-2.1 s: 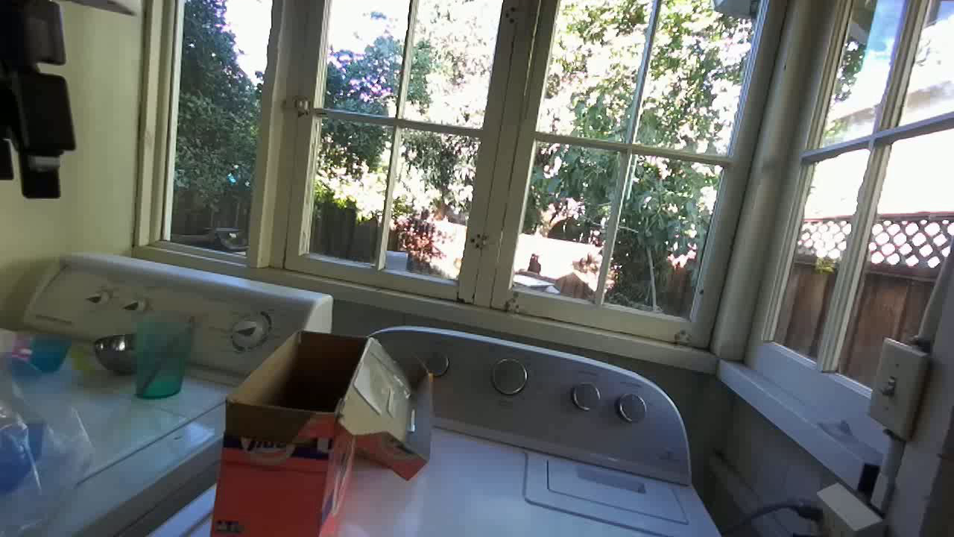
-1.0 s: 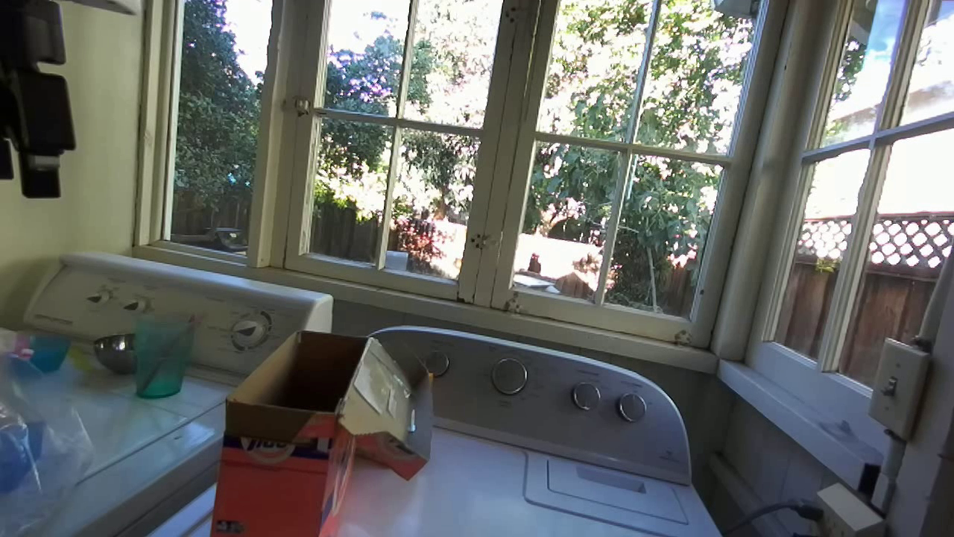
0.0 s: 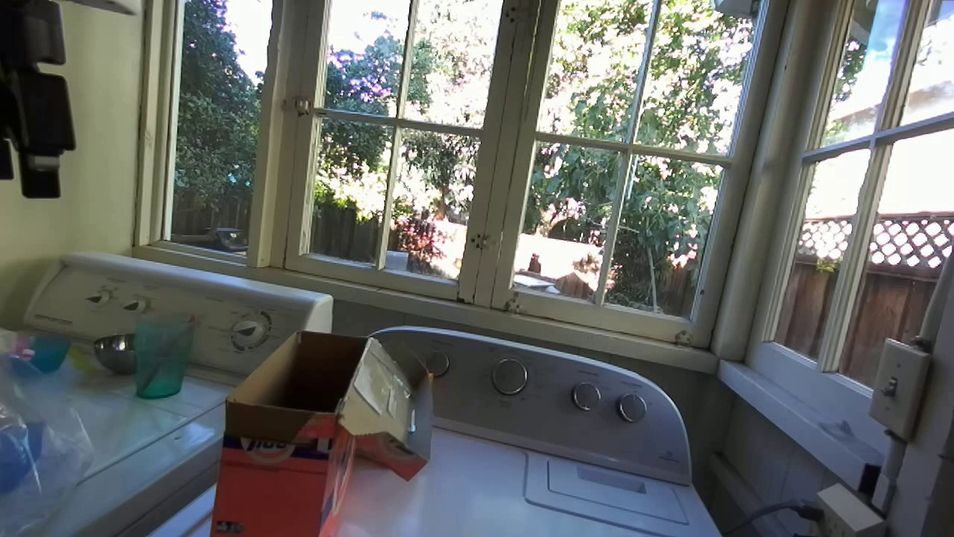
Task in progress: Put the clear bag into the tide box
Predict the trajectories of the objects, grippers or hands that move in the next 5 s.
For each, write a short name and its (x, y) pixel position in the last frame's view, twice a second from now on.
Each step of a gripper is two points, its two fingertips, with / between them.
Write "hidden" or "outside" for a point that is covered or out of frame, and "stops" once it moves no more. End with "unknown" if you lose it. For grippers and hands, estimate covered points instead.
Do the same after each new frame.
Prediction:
gripper: (43, 197)/outside (43, 197)/outside (43, 197)/outside (43, 197)/outside (47, 197)/outside (77, 236)/outside (72, 281)/outside outside outside outside (22, 312)/outside

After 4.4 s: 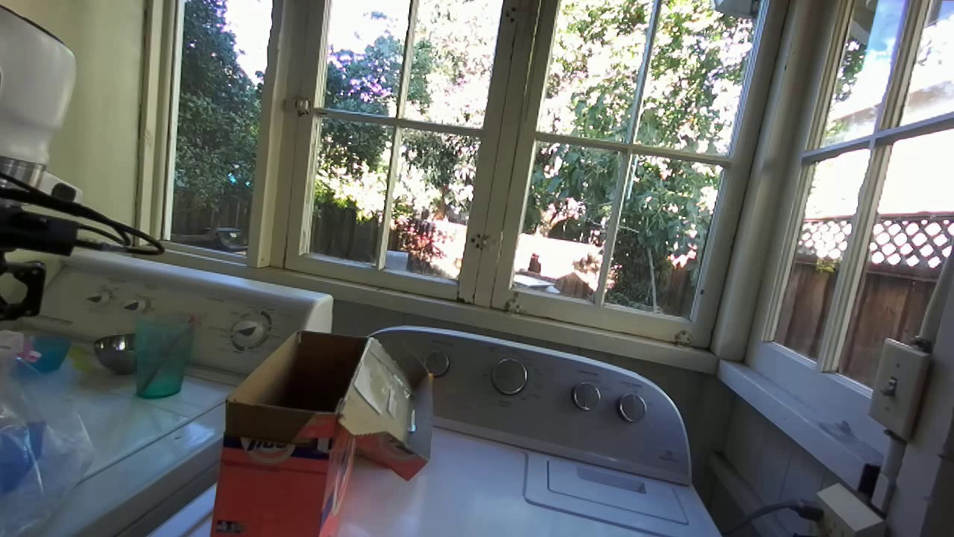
clear plastic bag: (21, 439) (21, 439) (21, 439) (21, 439) (21, 445) (21, 446) (22, 449) (26, 432) (40, 404) (116, 301) (191, 211)
gripper: outside (11, 321)/outside (44, 327)/outside (40, 376)/outside (0, 410)/outside outside outside outside (45, 347)/(44, 347) (139, 225)/(138, 225) (249, 107)/(248, 107)

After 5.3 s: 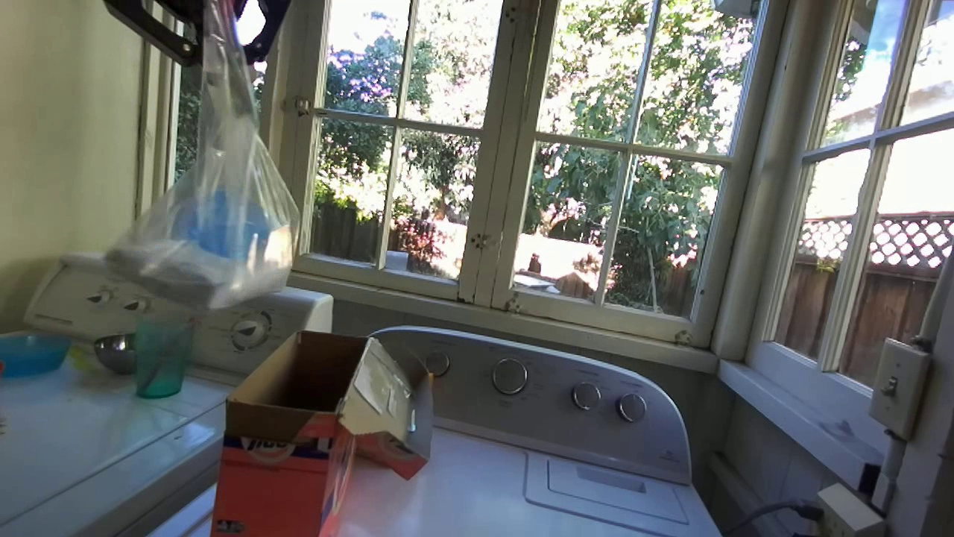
clear plastic bag: (210, 203) (270, 231) (300, 270) (311, 286) (316, 293) (322, 301) (313, 302) (302, 302) (294, 304) (293, 314) (292, 323)
gripper: (251, 116)/(249, 117) (278, 150)/(277, 150) (314, 195)/(313, 196) (333, 214)/(332, 214) (344, 226)/(344, 227) (341, 230)/(340, 230) (327, 219)/(327, 219) (321, 226)/(320, 227) (316, 239)/(315, 239) (314, 250)/(314, 251) (312, 257)/(311, 258)

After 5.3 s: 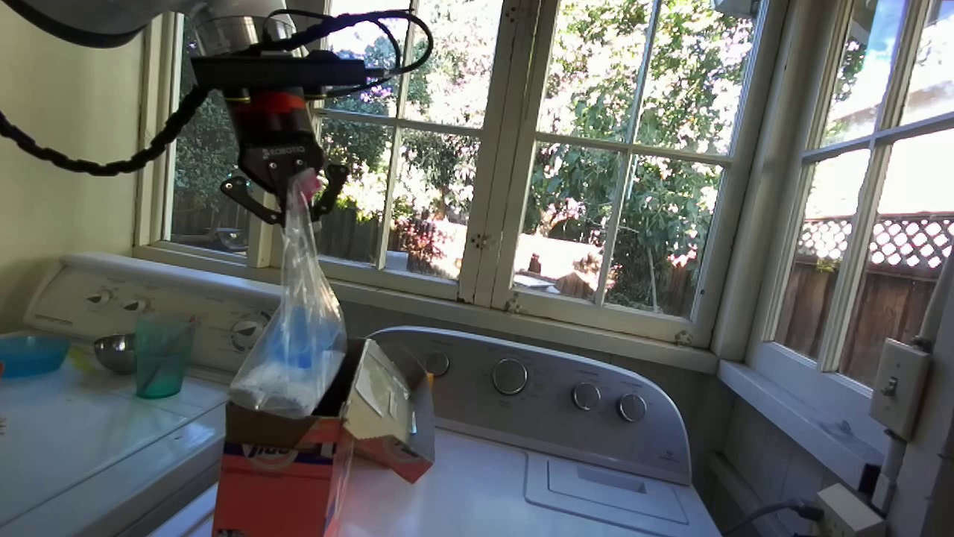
clear plastic bag: (292, 328) (289, 356) (289, 392) (283, 417) (259, 443) (256, 455) (253, 451) stops
orange Tide box: (312, 445) (307, 445) (307, 445) (301, 445) (276, 446) stops
gripper: (311, 258)/(311, 258) (310, 290)/(309, 290) (295, 346)/(294, 346) (281, 358)/(280, 358) (251, 401)/(250, 401) (256, 426)/(255, 426) (275, 414)/(232, 411) (316, 338)/(232, 335) (299, 341)/(219, 335) (289, 363)/(228, 359) (268, 379)/(253, 378)

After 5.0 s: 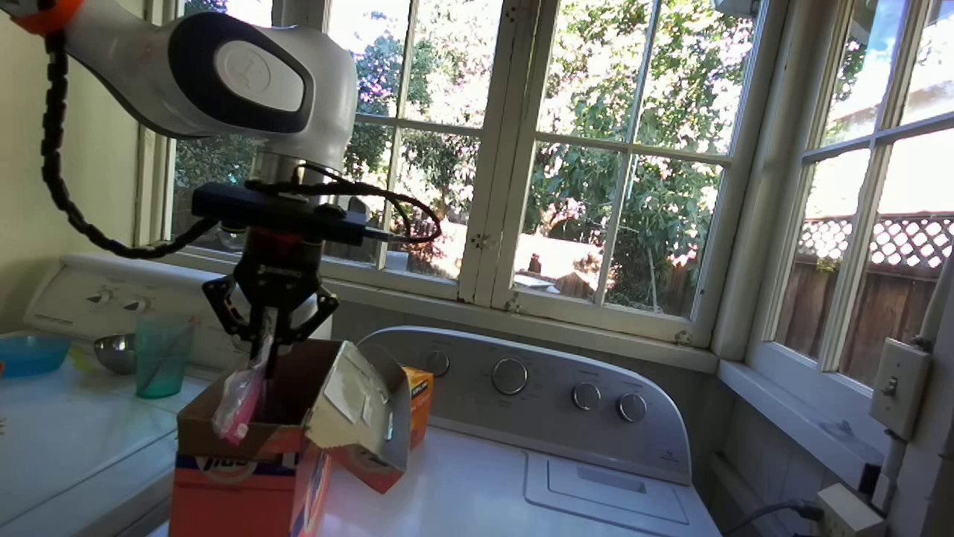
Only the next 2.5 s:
gripper: (268, 379)/(253, 378) (261, 392)/(258, 392) (257, 441)/(254, 441) (274, 436)/(261, 436) (309, 338)/(248, 346) (345, 282)/(261, 295)

